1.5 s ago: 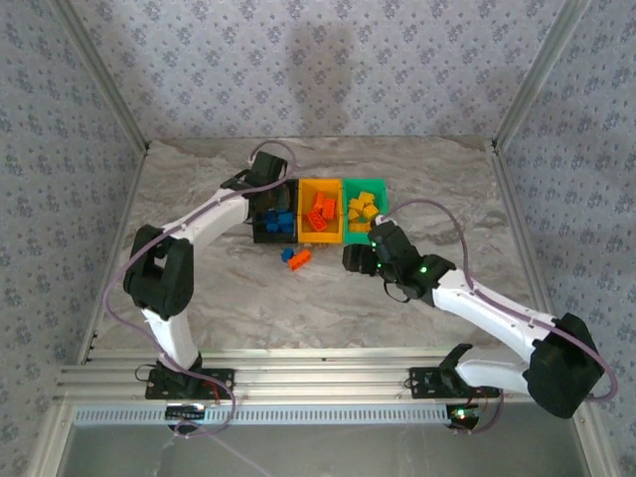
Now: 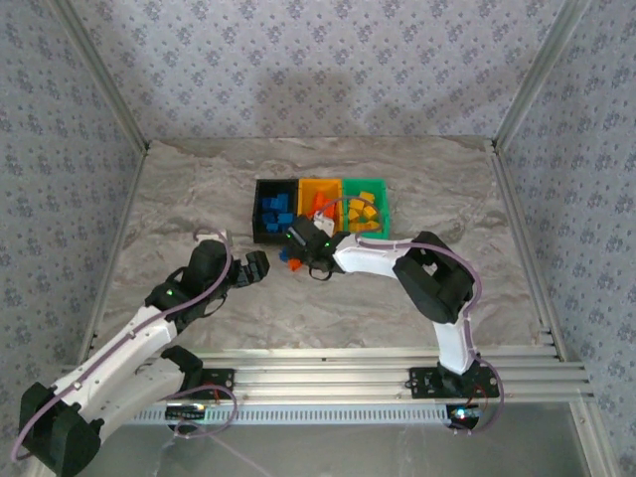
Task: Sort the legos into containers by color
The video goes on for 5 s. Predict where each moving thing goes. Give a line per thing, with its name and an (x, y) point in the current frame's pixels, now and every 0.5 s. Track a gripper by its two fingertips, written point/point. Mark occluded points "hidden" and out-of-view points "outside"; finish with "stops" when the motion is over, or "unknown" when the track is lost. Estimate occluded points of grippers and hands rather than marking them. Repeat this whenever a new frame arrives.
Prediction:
orange lego brick: (299, 260) (313, 260) (330, 253) (318, 210) (313, 207) stops
blue lego brick: (285, 254) (267, 251) (266, 251) (266, 251) (266, 251) hidden hidden hidden hidden hidden hidden
robot's left gripper: (230, 267)/(262, 258) (229, 267)/(261, 258) (228, 269)/(260, 261) (228, 273)/(260, 265) (223, 274)/(257, 266) (202, 268)/(237, 258) (199, 271)/(234, 260) (199, 271)/(234, 260) (207, 269)/(241, 257) stops
robot's right gripper: (296, 248)/(315, 255) (319, 261)/(322, 262) (328, 240)/(332, 241) (316, 194)/(321, 195) (298, 189)/(319, 190) (261, 259)/(285, 253) (258, 253)/(280, 247) (273, 254)/(283, 251) (328, 236)/(338, 235) (360, 211)/(370, 213) (347, 208)/(356, 209)

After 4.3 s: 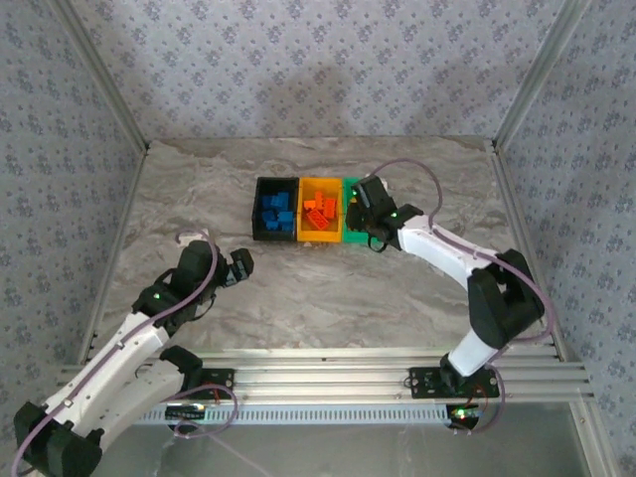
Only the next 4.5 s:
robot's left gripper: (210, 268)/(243, 256) (210, 268)/(243, 256) (210, 268)/(243, 256) (207, 268)/(240, 255) (205, 260)/(238, 246) (177, 224)/(211, 209) (171, 234)/(205, 228) (179, 231)/(212, 227) stops
robot's right gripper: (354, 215)/(364, 217) (358, 205)/(368, 208) (298, 199)/(308, 198) (266, 190)/(286, 189) (297, 187)/(324, 186) (364, 211)/(398, 219) (393, 212)/(428, 221) (417, 215)/(454, 223) (434, 234)/(469, 240) (429, 229)/(464, 233)

